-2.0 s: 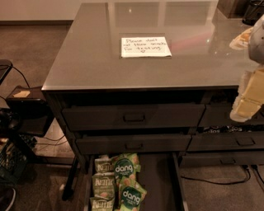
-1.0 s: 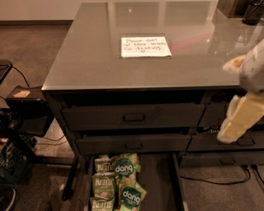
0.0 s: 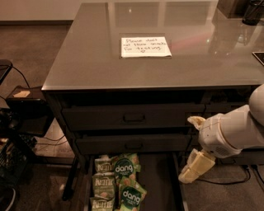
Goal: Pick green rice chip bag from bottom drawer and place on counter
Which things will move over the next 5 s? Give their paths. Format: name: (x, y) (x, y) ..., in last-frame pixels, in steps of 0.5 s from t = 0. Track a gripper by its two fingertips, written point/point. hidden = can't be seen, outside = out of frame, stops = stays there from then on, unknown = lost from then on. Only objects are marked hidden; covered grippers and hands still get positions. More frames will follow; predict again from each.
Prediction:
robot gripper: (188, 119)/(182, 180) (186, 122)/(180, 182) (179, 131)/(176, 187) (170, 140)/(167, 190) (164, 149)/(163, 195) (164, 153)/(162, 198) (165, 157)/(162, 201) (157, 169)/(154, 208) (146, 178)/(144, 209) stops

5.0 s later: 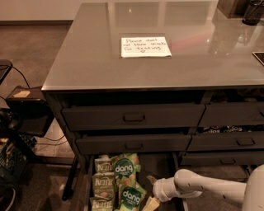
green dang rice chip bag: (131, 197) (131, 197) (131, 197) (131, 197) (131, 197) (131, 197) (131, 197) (131, 197) (129, 200) (127, 204) (127, 207)
green dang rice chip bag: (125, 170) (125, 170) (125, 170) (125, 170) (125, 170) (125, 170) (125, 170) (125, 170) (126, 171) (127, 174) (129, 175)
robot gripper: (148, 177)/(143, 209) (145, 175)/(140, 209) (143, 174)/(138, 209) (143, 174)/(138, 207) (144, 173)/(139, 206) (144, 175)/(139, 207) (142, 178)/(137, 208) (140, 181)/(135, 209) (139, 188)/(135, 207) (137, 193)/(133, 207) (137, 197)/(134, 206)

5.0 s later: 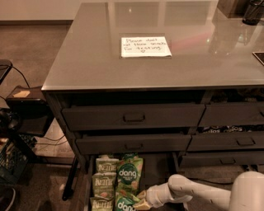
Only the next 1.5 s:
green dang rice chip bag: (127, 207) (127, 202) (126, 198) (126, 195)
robot gripper: (137, 197)/(134, 206) (136, 191)/(133, 201) (135, 186)/(133, 195) (135, 182)/(133, 191)

